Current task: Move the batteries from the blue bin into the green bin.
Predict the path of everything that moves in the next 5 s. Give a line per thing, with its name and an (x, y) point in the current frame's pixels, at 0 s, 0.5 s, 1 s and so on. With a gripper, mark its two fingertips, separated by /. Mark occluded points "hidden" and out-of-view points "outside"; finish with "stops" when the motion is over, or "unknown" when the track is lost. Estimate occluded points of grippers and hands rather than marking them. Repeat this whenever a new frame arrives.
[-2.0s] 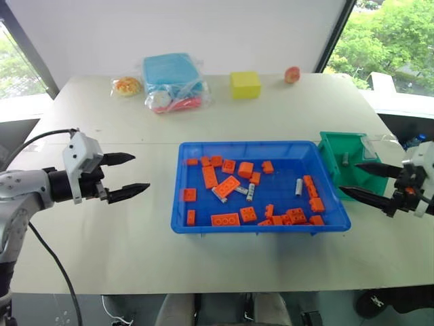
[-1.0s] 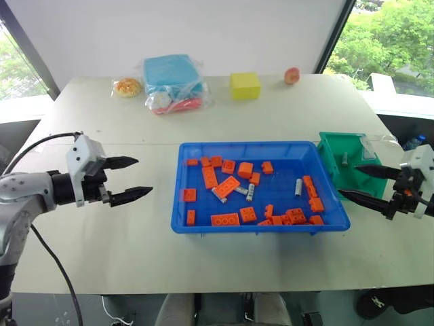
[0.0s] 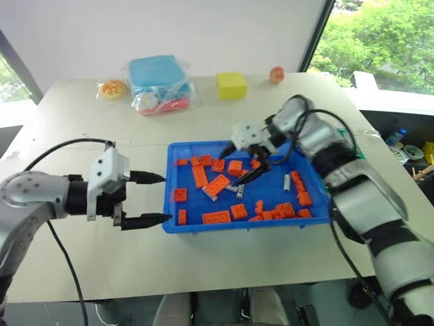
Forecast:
grey battery: (210, 194) (210, 193) (209, 193) (208, 194) (207, 194) (209, 194) (208, 194) (230, 182) hidden hidden hidden
long orange brick: (216, 185) (216, 185) (215, 183) (212, 178) stops
small orange brick: (195, 161) (195, 161) (191, 163) (179, 168) stops
left gripper: (166, 180)/(172, 216) (164, 182)/(172, 219) (164, 176)/(172, 213) (164, 165)/(173, 201) (165, 169)/(173, 204) (168, 164)/(174, 200) (168, 166)/(174, 202) (165, 177)/(172, 209) (168, 168)/(177, 198) (170, 165)/(179, 196) (172, 166)/(181, 197)
right gripper: (220, 157)/(233, 185) (208, 172)/(222, 193) (206, 175)/(215, 191) (201, 169)/(207, 181) (214, 183)/(208, 202) (214, 190)/(203, 204) (207, 190)/(203, 196) (231, 179)/(228, 183) (312, 155)/(309, 157) (305, 158)/(289, 168) (235, 179)/(228, 198)

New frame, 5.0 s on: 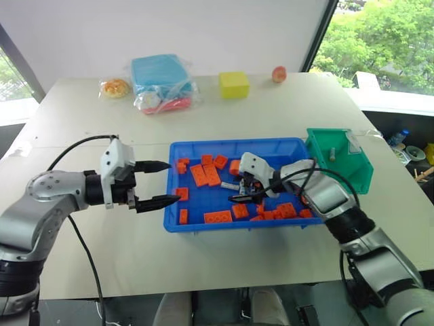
grey battery: (230, 186) (228, 188) (313, 142) (337, 160) hidden (328, 173) (327, 173) (327, 173) (323, 173) hidden hidden
grey battery: (242, 189) (243, 192) (246, 192) (239, 190) (239, 190) (240, 191) (270, 172) (319, 152) (342, 175) stops
grey battery: hidden hidden (294, 185) (286, 181) (286, 181) hidden hidden (287, 182) (287, 182) (288, 182) (280, 181)
left gripper: (172, 166)/(181, 197) (168, 166)/(179, 197) (171, 164)/(180, 194) (176, 162)/(186, 193) (175, 164)/(186, 195) (173, 162)/(184, 194) (173, 157)/(184, 188) (177, 157)/(187, 187) (183, 156)/(192, 187) (182, 162)/(192, 194) (182, 156)/(192, 187)
right gripper: (235, 179)/(228, 198) (225, 185)/(223, 191) (309, 138)/(304, 141) (313, 153)/(305, 157) (269, 165)/(257, 171) (238, 181)/(231, 185) (264, 163)/(260, 166) (314, 131)/(305, 134) (328, 133)/(304, 141) (289, 182)/(273, 187) (275, 182)/(271, 184)

